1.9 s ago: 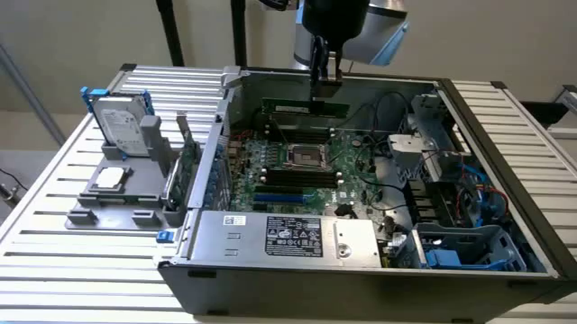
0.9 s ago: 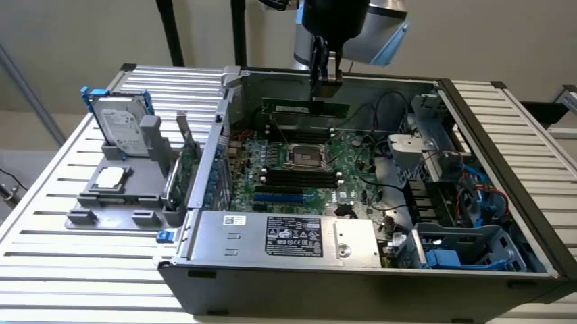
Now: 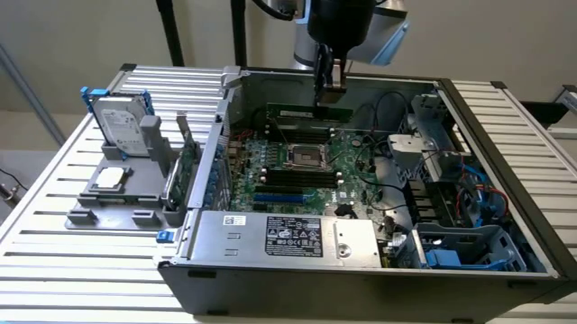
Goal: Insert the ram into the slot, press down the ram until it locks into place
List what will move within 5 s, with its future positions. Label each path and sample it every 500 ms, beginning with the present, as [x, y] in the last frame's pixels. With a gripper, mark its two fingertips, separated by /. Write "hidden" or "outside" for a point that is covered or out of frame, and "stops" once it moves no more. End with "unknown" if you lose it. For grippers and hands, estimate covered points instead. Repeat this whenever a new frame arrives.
green RAM stick: [309, 112] [311, 117] [313, 121] [312, 126] [311, 130] [310, 135] [308, 139] [306, 143] [305, 147] [305, 151] [304, 155]
black robot gripper: [316, 109]/[316, 105] [319, 113]/[319, 110] [320, 118]/[320, 114] [319, 122]/[319, 119] [319, 127]/[319, 123] [316, 131]/[316, 128] [314, 136]/[314, 132] [312, 140]/[312, 136] [311, 143]/[311, 140] [311, 147]/[311, 144] [310, 151]/[310, 148]

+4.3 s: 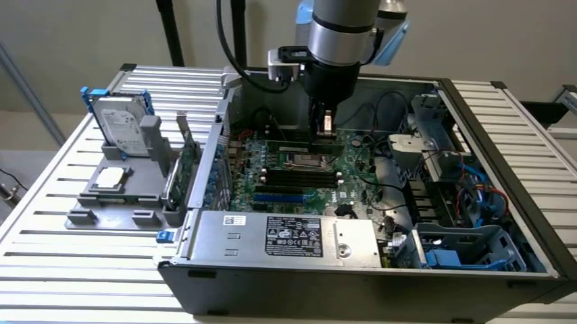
green RAM stick: [305, 149] [304, 153] [304, 157] [303, 161] [303, 165] [303, 167] [304, 169] [303, 170] stops
black robot gripper: [311, 146]/[311, 142] [311, 150]/[311, 146] [310, 154]/[310, 150] [310, 158]/[310, 154] [309, 162]/[309, 158] [309, 164]/[309, 161] [309, 166]/[309, 162] [309, 167]/[309, 164] stops

